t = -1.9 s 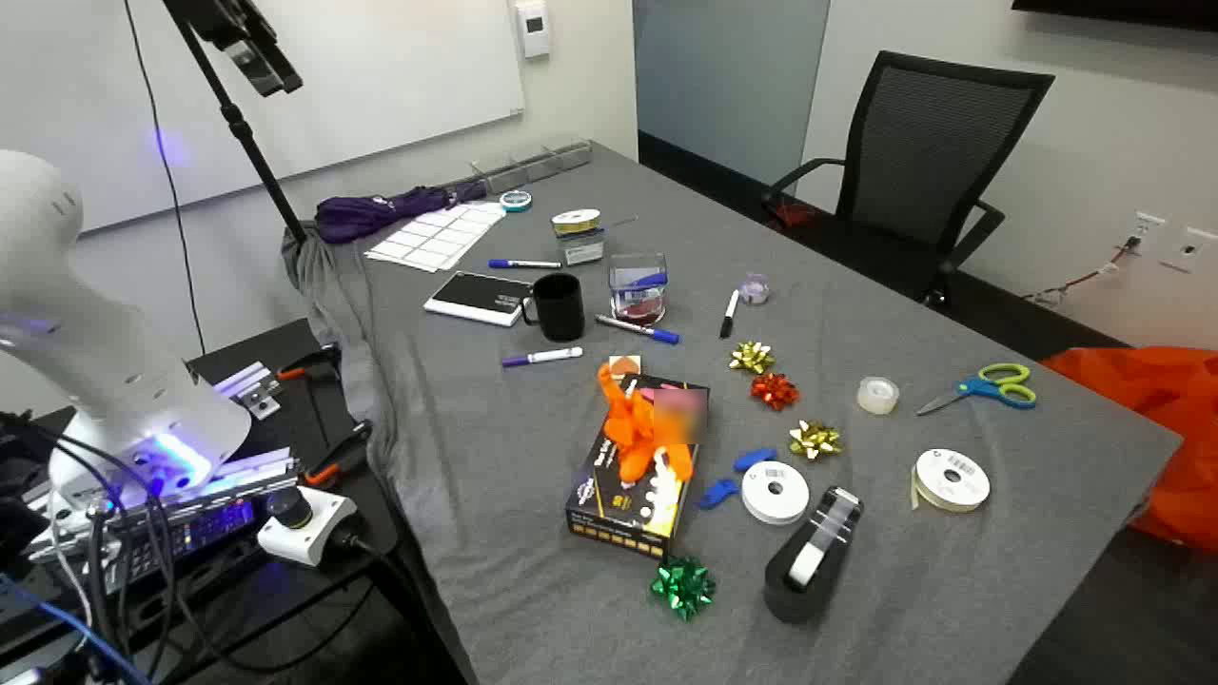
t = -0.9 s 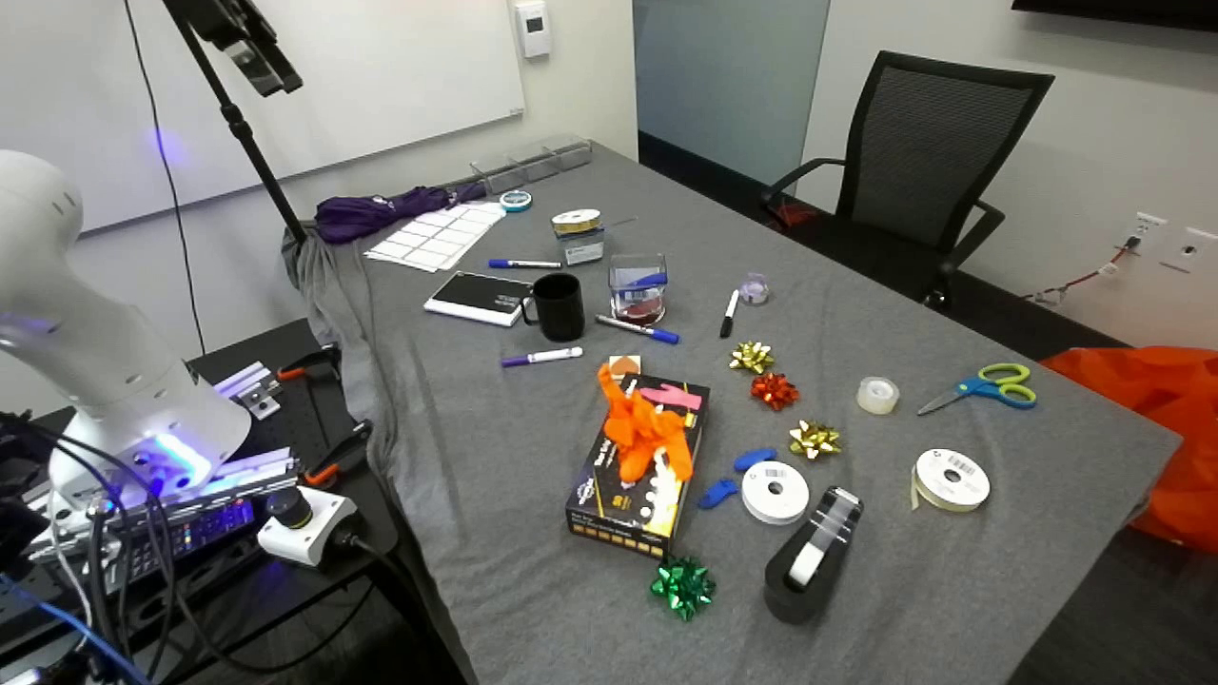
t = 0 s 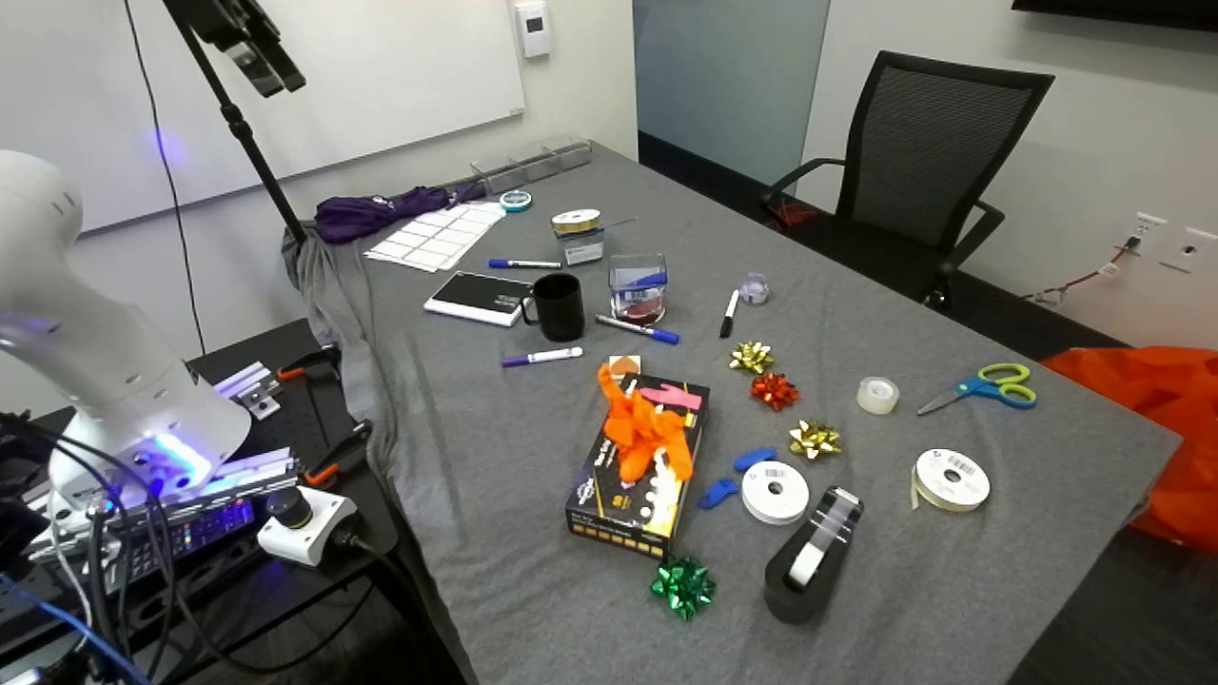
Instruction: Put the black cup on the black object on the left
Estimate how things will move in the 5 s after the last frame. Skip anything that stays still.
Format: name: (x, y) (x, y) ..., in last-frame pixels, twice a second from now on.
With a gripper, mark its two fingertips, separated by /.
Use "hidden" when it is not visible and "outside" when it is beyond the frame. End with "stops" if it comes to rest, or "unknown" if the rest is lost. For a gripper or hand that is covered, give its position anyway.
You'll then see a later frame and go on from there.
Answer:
gripper: (276, 84)/(296, 82) (344, 109)/(365, 94) (396, 169)/(413, 147) (426, 176)/(436, 146) (432, 175)/(442, 144) (473, 193)/(479, 162) (493, 252)/(500, 220) (509, 293)/(516, 261) (527, 309)/(532, 277) (540, 326)/(543, 296) (544, 331)/(545, 303)

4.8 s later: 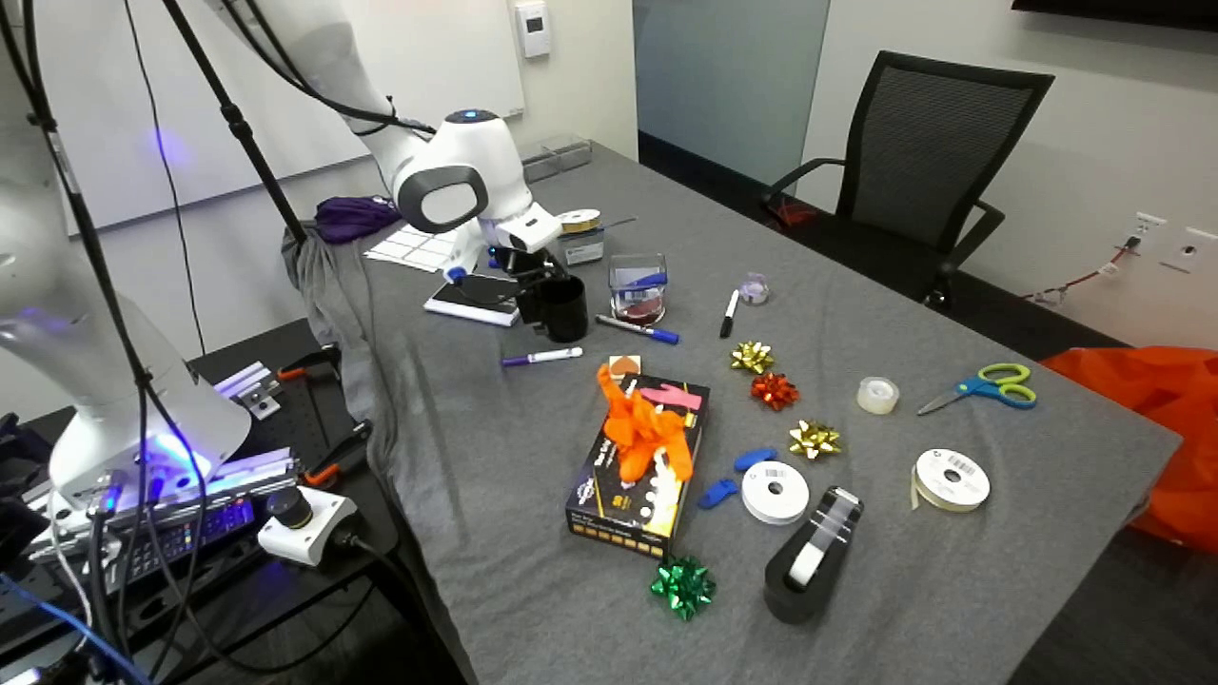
black cup: (560, 308) (561, 305) (563, 302) (563, 298) (532, 285) (501, 273) (471, 282) (460, 285) (453, 280) (451, 271) (472, 274)
gripper: (544, 331)/(545, 302) (544, 328)/(545, 309) (545, 323)/(545, 318) (543, 309)/(544, 304) (520, 256)/(521, 250) (483, 263)/(485, 258) (445, 292)/(447, 287) (437, 289)/(439, 284) (429, 287)/(432, 282) (428, 267)/(431, 261) (461, 281)/(464, 275)

